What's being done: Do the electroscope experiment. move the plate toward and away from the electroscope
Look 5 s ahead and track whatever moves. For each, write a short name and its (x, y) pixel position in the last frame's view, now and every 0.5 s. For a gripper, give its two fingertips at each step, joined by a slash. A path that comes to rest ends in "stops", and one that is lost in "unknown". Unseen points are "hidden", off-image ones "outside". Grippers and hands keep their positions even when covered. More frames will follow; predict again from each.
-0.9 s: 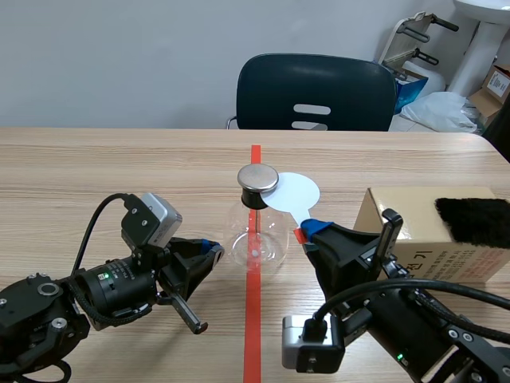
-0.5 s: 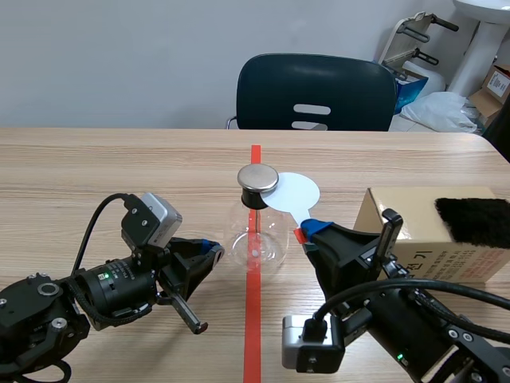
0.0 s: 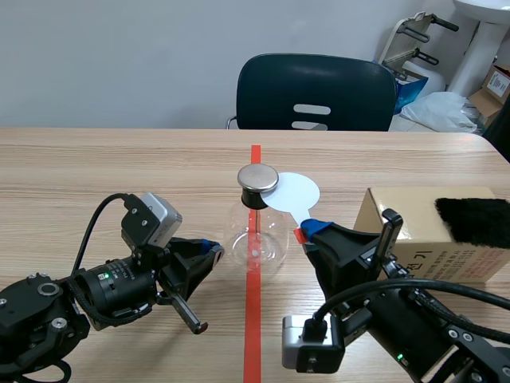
white round plate with red handle: (292, 197) (292, 197) (292, 197) (319, 175) (345, 153) (326, 155) (300, 159) (278, 165) (295, 159) (326, 152) (320, 154)
robot's right gripper: (304, 233)/(304, 232) (304, 233)/(304, 232) (305, 232)/(305, 231) (328, 220)/(329, 219) (350, 184)/(350, 183) (339, 188)/(339, 187) (309, 192)/(310, 191) (290, 202)/(290, 201) (295, 199)/(295, 198) (345, 179)/(345, 178) (328, 184)/(328, 183)

